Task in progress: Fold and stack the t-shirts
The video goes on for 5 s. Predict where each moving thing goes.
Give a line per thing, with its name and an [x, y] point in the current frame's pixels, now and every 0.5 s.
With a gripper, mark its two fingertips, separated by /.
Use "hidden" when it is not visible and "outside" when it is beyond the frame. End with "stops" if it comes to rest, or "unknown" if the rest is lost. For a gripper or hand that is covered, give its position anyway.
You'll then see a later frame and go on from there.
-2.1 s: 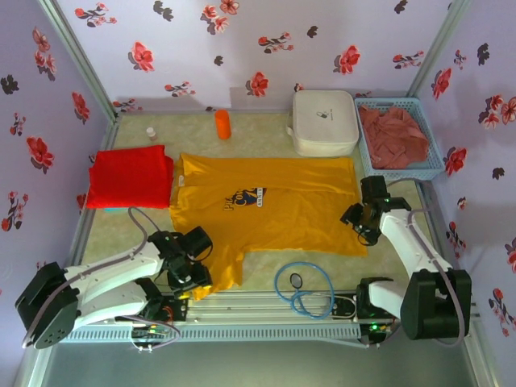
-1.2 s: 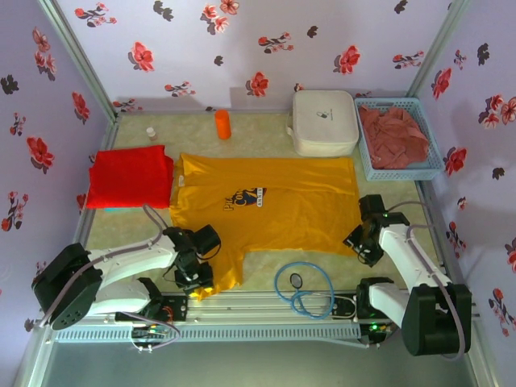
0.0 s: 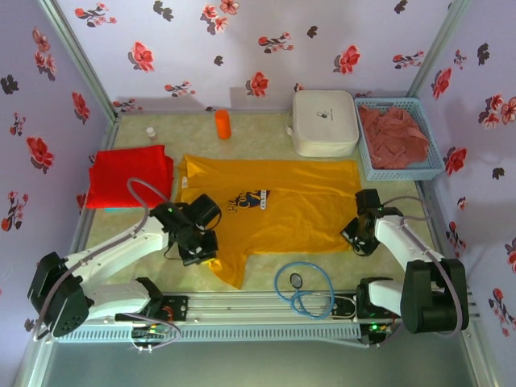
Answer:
yellow t-shirt: [262, 210] [265, 203] [267, 195] [268, 191] stops
robot's left gripper: [211, 259]/[211, 259] [203, 223]/[204, 223] [196, 190]/[196, 190] [198, 174]/[198, 174] [199, 170]/[199, 170] [201, 167]/[201, 167] [199, 165]/[208, 162] [202, 184]/[217, 177] [219, 194]/[232, 186] [224, 186]/[236, 179] [227, 167]/[240, 161]
robot's right gripper: [352, 243]/[352, 243] [351, 221]/[351, 222] [353, 213]/[353, 213] [350, 200]/[350, 200] [347, 191]/[353, 198] [345, 179]/[356, 193] [340, 185]/[352, 200] stops

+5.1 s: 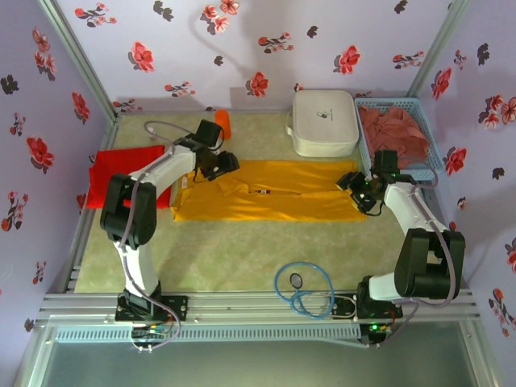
yellow t-shirt: [268, 190] [268, 190] [268, 190] [268, 190] [268, 190] [268, 190] [267, 190] [268, 195] [269, 203] [271, 211] [271, 213]
robot's left gripper: [223, 174]/[235, 168] [219, 192]/[229, 187] [222, 191]/[231, 186] [231, 174]/[231, 174] [236, 166]/[244, 164] [221, 177]/[234, 174] [208, 198]/[220, 195] [214, 185]/[226, 183] [234, 180]/[245, 179] [248, 173]/[259, 173] [246, 162]/[259, 161]
robot's right gripper: [340, 187]/[351, 201] [340, 187]/[351, 201] [340, 188]/[351, 202] [340, 188]/[351, 202] [340, 188]/[351, 202] [334, 174]/[346, 184] [332, 181]/[341, 185] [316, 208]/[324, 210] [271, 236]/[280, 237] [238, 241]/[248, 240] [259, 196]/[277, 195]

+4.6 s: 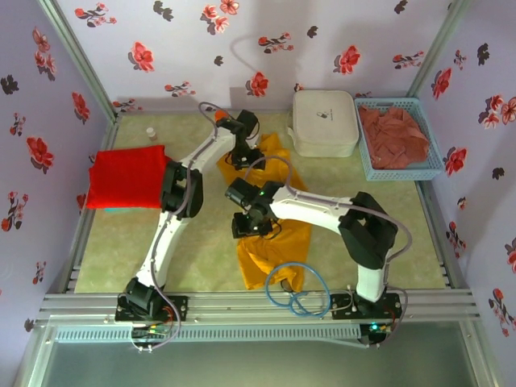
yellow t-shirt: [271, 213] [271, 213] [270, 213] [270, 210] [269, 203] [268, 199] stops
robot's left gripper: [249, 170]/[260, 170] [244, 158]/[257, 157] [209, 184]/[223, 183] [191, 213]/[206, 211] [193, 218]/[207, 215] [212, 235]/[225, 230] [229, 262]/[241, 257] [238, 271]/[251, 267] [246, 269]/[252, 268] [245, 270]/[251, 268] [247, 267]/[247, 267]
robot's right gripper: [240, 235]/[253, 234] [265, 186]/[283, 186] [252, 172]/[267, 171] [253, 159]/[266, 161] [253, 145]/[265, 150] [249, 137]/[262, 143] [253, 131]/[269, 137] [291, 193]/[308, 196] [311, 242]/[324, 245] [310, 258]/[321, 263] [310, 257]/[310, 257]

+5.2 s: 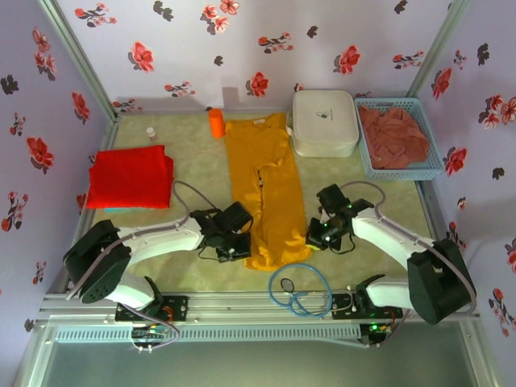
yellow t-shirt: [267, 194] [264, 175] [263, 170] [263, 166] [263, 165] [263, 165] [263, 165] [263, 165] [263, 165] [263, 171] [263, 188]
robot's left gripper: [247, 255]/[247, 255] [244, 220]/[244, 220] [233, 188]/[233, 188] [234, 178]/[234, 178] [228, 173]/[237, 171] [215, 191]/[226, 187] [226, 211]/[238, 207] [231, 214]/[243, 210] [237, 207]/[240, 206] [236, 209]/[236, 209] [235, 241]/[235, 241]
robot's right gripper: [309, 245]/[309, 245] [303, 210]/[303, 210] [300, 185]/[300, 185] [299, 169]/[299, 169] [289, 161]/[299, 170] [297, 187]/[309, 195] [297, 200]/[308, 207] [297, 202]/[303, 205] [299, 203]/[299, 203] [300, 205]/[300, 205] [307, 226]/[307, 226]

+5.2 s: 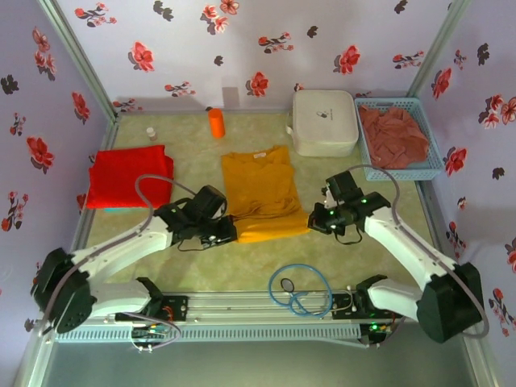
yellow t-shirt: [264, 197] [263, 189] [263, 187] [264, 186] [266, 184] [266, 182] [265, 181] [265, 181] [261, 180] stops
robot's left gripper: [235, 237]/[235, 237] [231, 221]/[231, 221] [228, 210]/[228, 210] [231, 194]/[231, 194] [230, 184]/[230, 184] [223, 177]/[231, 171] [224, 168]/[233, 161] [247, 171]/[254, 165] [233, 168]/[239, 161] [210, 172]/[223, 165] [223, 194]/[237, 189]
robot's right gripper: [310, 226]/[310, 226] [307, 196]/[307, 196] [305, 191]/[305, 191] [304, 174]/[304, 174] [299, 161]/[299, 161] [290, 146]/[296, 151] [285, 139]/[299, 149] [277, 160]/[289, 172] [277, 171]/[286, 184] [277, 163]/[288, 176] [279, 165]/[291, 177]

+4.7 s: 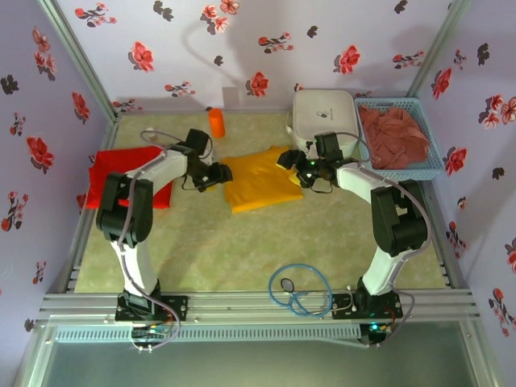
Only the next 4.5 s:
yellow t-shirt: [259, 179] [259, 179] [259, 179] [254, 180] [236, 179] [200, 174] [165, 170] [142, 168] [137, 172] [132, 175]
robot's left gripper: [216, 187]/[230, 181] [223, 193]/[237, 188] [227, 191]/[237, 187] [234, 186]/[234, 186] [206, 169]/[206, 169] [155, 157]/[155, 157] [134, 152]/[134, 152] [116, 156]/[116, 156] [101, 165]/[101, 165] [94, 169]/[94, 169]
robot's right gripper: [278, 164]/[289, 176] [281, 166]/[292, 178] [284, 166]/[295, 179] [290, 166]/[300, 179] [295, 165]/[305, 178] [294, 167]/[305, 180] [293, 168]/[304, 181] [293, 170]/[303, 183] stops

